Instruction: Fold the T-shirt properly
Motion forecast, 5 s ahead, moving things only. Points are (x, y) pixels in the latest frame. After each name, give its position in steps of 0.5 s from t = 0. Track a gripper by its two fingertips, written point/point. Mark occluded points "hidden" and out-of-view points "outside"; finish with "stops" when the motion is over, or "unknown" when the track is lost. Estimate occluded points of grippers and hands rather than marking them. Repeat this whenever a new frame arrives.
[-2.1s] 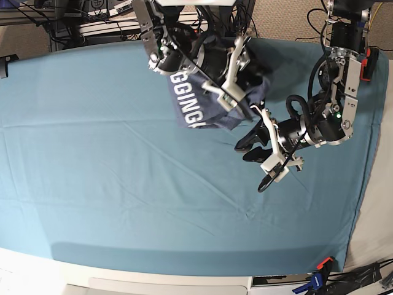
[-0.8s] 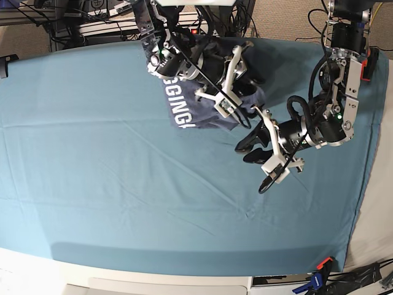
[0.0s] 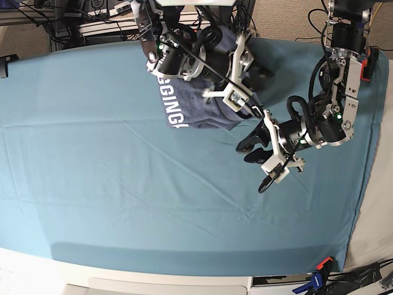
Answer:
navy T-shirt with white lettering: (207, 80) (206, 79) (205, 79) (205, 79) (205, 79) (205, 79) (205, 79) (205, 79) (207, 88) (209, 96) (211, 102)
robot's left gripper: (248, 160)/(241, 152) (249, 159)/(241, 151) (253, 154)/(246, 146) (289, 91)/(283, 83) (257, 31)/(256, 29) (250, 50)/(249, 49) (250, 50)/(250, 49) (237, 43)/(237, 42) (240, 50)/(240, 50) (236, 57)/(236, 57) (244, 95)/(244, 95)
robot's right gripper: (269, 69)/(260, 81) (225, 96)/(213, 104) (199, 118)/(185, 125) (173, 156)/(159, 161) (168, 164)/(161, 167) (164, 162)/(163, 162) (165, 159)/(164, 160) (155, 158)/(155, 159) (163, 148)/(162, 148) (159, 142)/(159, 142) (154, 139)/(153, 139)

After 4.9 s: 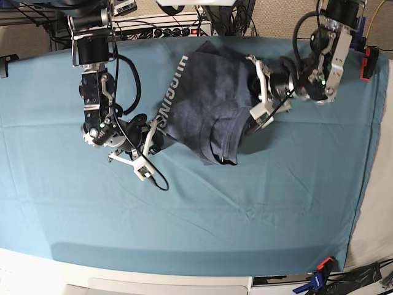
navy T-shirt with white lettering: (211, 102) (211, 103) (211, 103) (211, 102) (212, 102) (213, 104) (215, 109) (224, 104) stops
robot's left gripper: (242, 93)/(242, 93) (264, 102)/(264, 102) (276, 85)/(276, 84) (262, 77)/(262, 77) (251, 86)/(251, 85) (245, 94)/(245, 94) (249, 120)/(249, 120) (249, 139)/(249, 139) (264, 139)/(264, 139) (307, 145)/(307, 145) (346, 66)/(345, 66)
robot's right gripper: (154, 139)/(154, 139) (152, 140)/(151, 140) (127, 143)/(127, 143) (136, 162)/(135, 162) (172, 154)/(172, 154) (181, 141)/(181, 141) (188, 128)/(188, 128) (196, 95)/(196, 96) (147, 112)/(147, 112) (115, 104)/(114, 104) (67, 19)/(66, 19)

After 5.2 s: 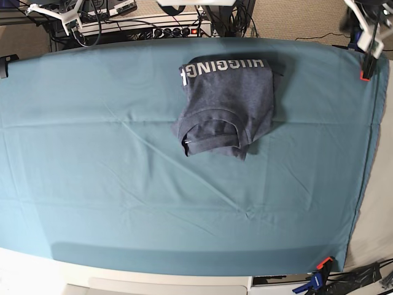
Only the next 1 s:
robot's left gripper: (345, 30)/(345, 30) outside outside
robot's right gripper: outside/(68, 0) outside outside

